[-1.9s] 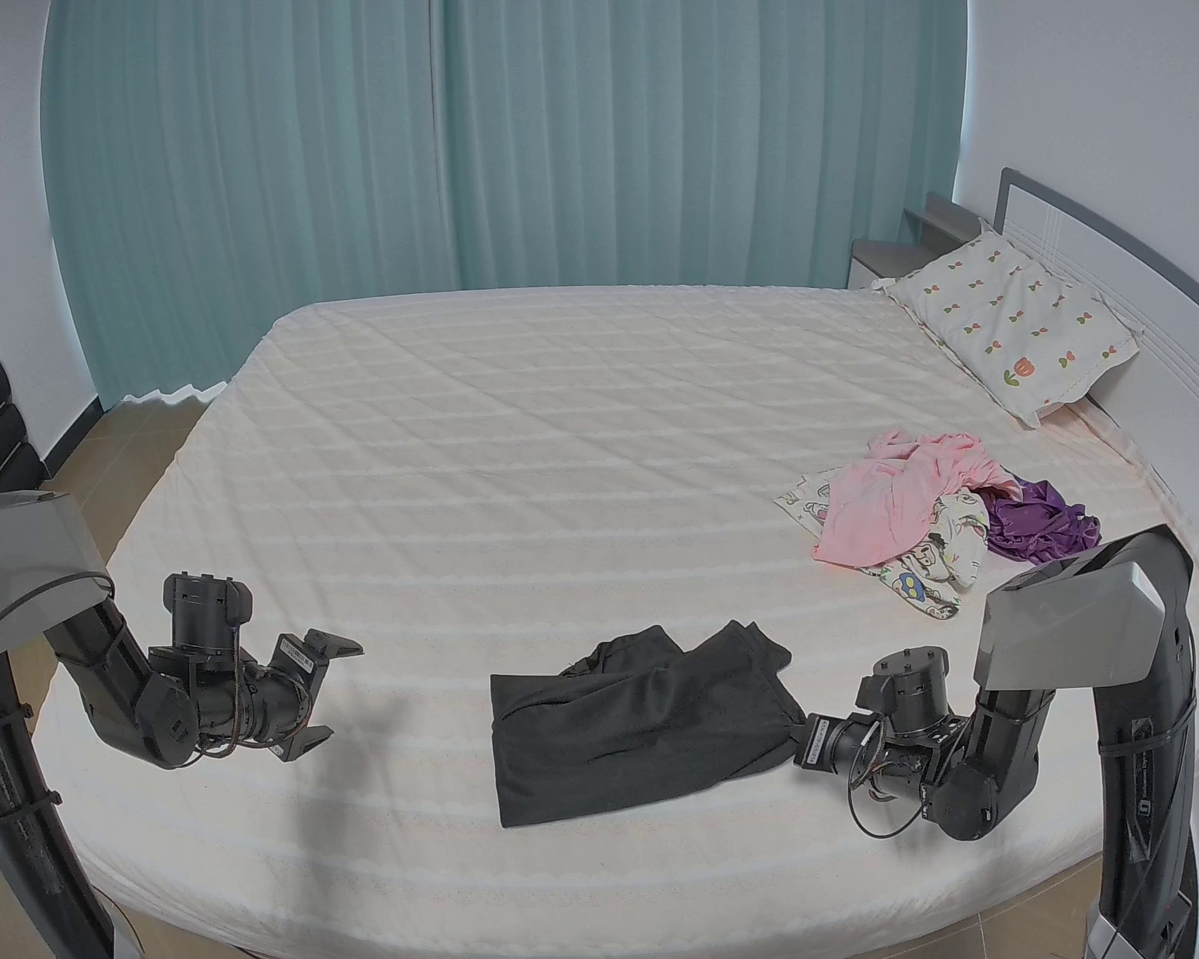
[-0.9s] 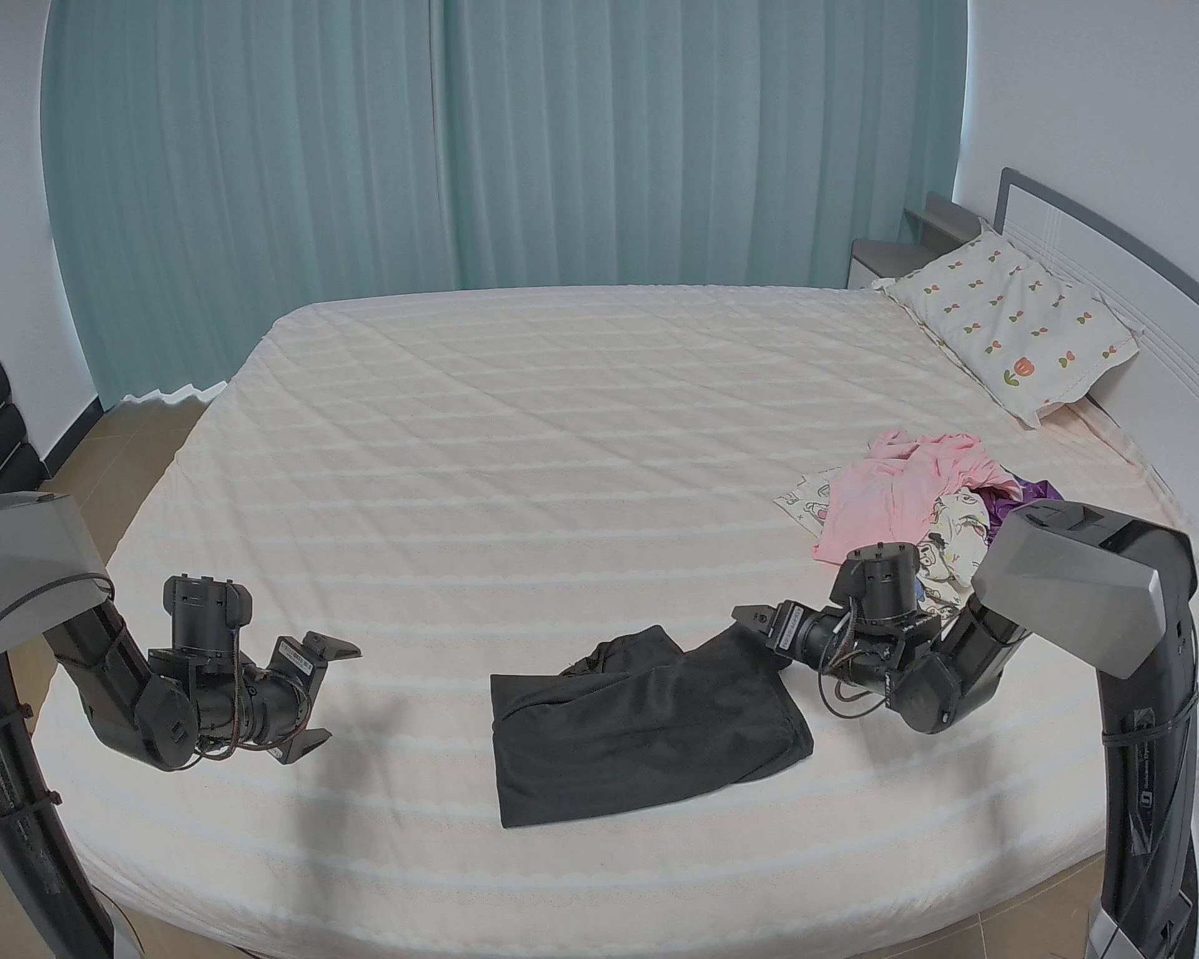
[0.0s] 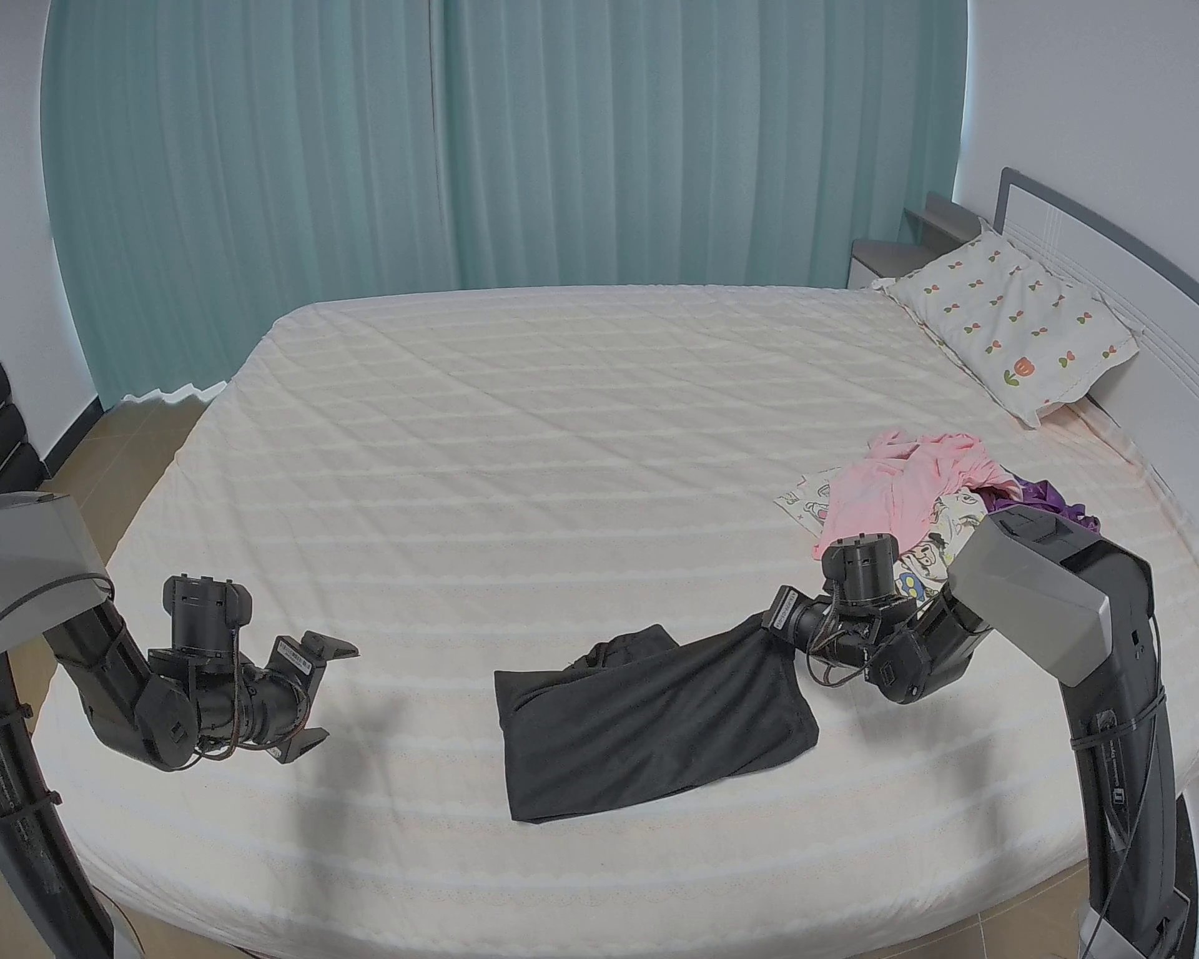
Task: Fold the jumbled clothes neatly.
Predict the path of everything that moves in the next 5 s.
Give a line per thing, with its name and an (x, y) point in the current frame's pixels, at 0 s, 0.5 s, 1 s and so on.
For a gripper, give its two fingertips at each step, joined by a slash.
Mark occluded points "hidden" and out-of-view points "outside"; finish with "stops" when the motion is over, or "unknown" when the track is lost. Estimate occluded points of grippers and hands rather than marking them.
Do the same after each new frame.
black garment: (658, 721) (658, 721) (658, 721) (658, 721) (658, 721) (657, 722) (651, 724) (635, 731) (614, 744) (598, 753) (599, 761)
robot's left gripper: (326, 731)/(354, 652) (326, 730)/(354, 652) (335, 729)/(370, 655) (426, 760)/(500, 730) (488, 748)/(566, 736) (547, 748)/(588, 744) (547, 752)/(554, 751) (511, 738)/(517, 737) (475, 738)/(481, 736) (455, 744)/(461, 743) (422, 756)/(485, 735)
robot's right gripper: (769, 614)/(772, 616) (760, 596)/(790, 616) (778, 619)/(833, 655) (808, 643)/(859, 683) (811, 660)/(861, 699) (810, 655)/(860, 695) (810, 660)/(859, 700) (808, 660)/(857, 701) stops

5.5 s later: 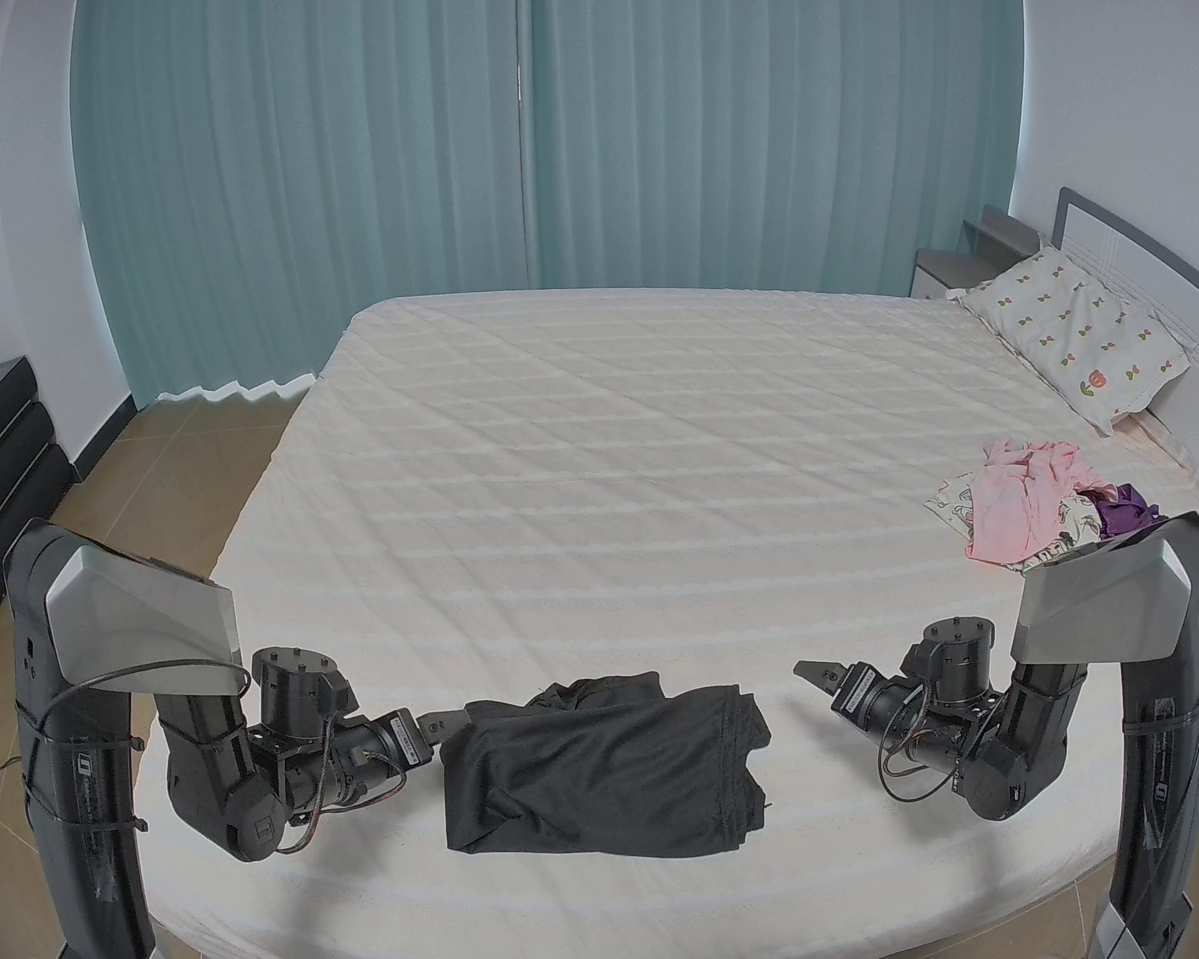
robot's left gripper: (394, 742)/(460, 713) (406, 740)/(471, 713) (458, 733)/(462, 732) (436, 717)/(440, 715) (396, 731)/(456, 696) (317, 725)/(374, 687) (226, 720)/(279, 686) (149, 781)/(196, 777) (57, 796)/(132, 823) (51, 796)/(132, 835) (56, 799)/(142, 845)
robot's right gripper: (800, 665)/(850, 705) (800, 666)/(850, 706) (800, 666)/(850, 706) (797, 669)/(847, 709) (801, 665)/(851, 705) (847, 603)/(899, 644) (955, 589)/(1008, 617) (1061, 686)/(1110, 690) (1127, 787)/(1191, 754) (1130, 804)/(1197, 761) (1124, 811)/(1187, 766)

